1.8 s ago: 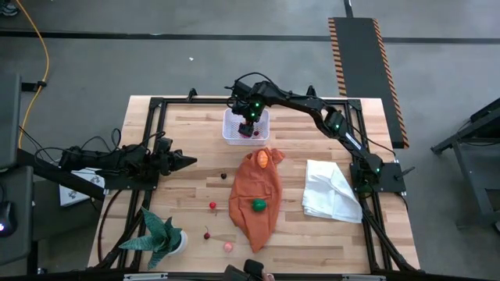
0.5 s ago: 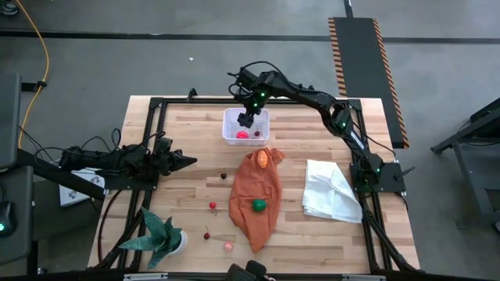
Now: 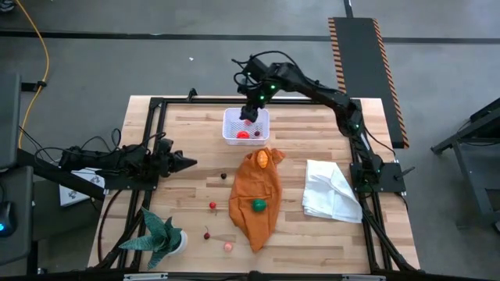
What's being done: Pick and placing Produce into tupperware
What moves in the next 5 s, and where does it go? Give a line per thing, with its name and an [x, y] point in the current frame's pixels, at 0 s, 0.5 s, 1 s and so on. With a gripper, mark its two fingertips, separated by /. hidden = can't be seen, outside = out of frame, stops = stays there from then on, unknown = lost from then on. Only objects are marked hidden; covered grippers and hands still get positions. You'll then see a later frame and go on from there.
robot's right gripper: [240, 120]/[245, 111] [247, 119]/[248, 110] [254, 130]/[254, 125] [257, 142]/[259, 138] [265, 145]/[269, 141] [265, 135]/[270, 133] [259, 141]/[265, 141] [254, 150]/[262, 150] [256, 151]/[268, 151] [255, 164]/[266, 163] [256, 158]/[267, 158]

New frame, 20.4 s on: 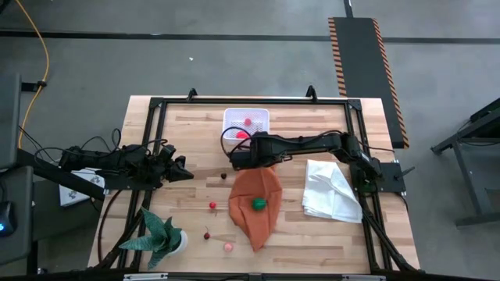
orange toy fruit: hidden [266, 170] [269, 172] [273, 172] [274, 170] [276, 170] [278, 167] [281, 171] [283, 174] [286, 176] [287, 176]
robot's right gripper: [260, 157]/[270, 155] [259, 167]/[268, 165] [262, 168]/[272, 166] [268, 168]/[277, 168] [270, 167]/[280, 166] [272, 167]/[282, 166] [271, 165]/[281, 164] [276, 166]/[286, 164] [277, 172]/[287, 170] [282, 174]/[296, 171] [279, 174]/[292, 172]

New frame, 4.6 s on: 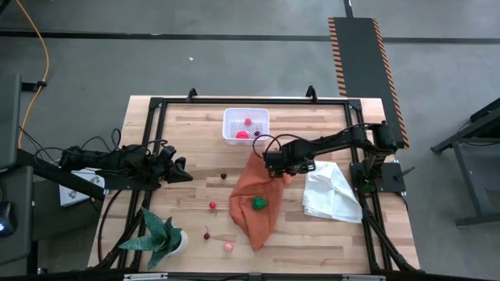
orange toy fruit: [287, 176] [287, 176] [287, 176] [287, 176] [288, 176] [290, 176] [290, 175] [291, 172] [291, 166] [290, 159] [289, 155]
robot's left gripper: [192, 180]/[192, 180] [192, 180]/[192, 180] [192, 180]/[192, 180] [192, 180]/[192, 180] [192, 181]/[192, 181] [191, 181]/[191, 181] [191, 181]/[191, 181] [191, 181]/[191, 181] [191, 181]/[191, 181] [195, 174]/[195, 174] [197, 161]/[197, 161]
robot's right gripper: [281, 174]/[295, 172] [278, 173]/[292, 172] [279, 174]/[293, 173] [280, 175]/[292, 173] [282, 175]/[291, 173] [285, 174]/[294, 173] [285, 174]/[294, 172] [285, 172]/[295, 171] [286, 165]/[295, 164] [289, 163]/[297, 158] [291, 163]/[296, 156]

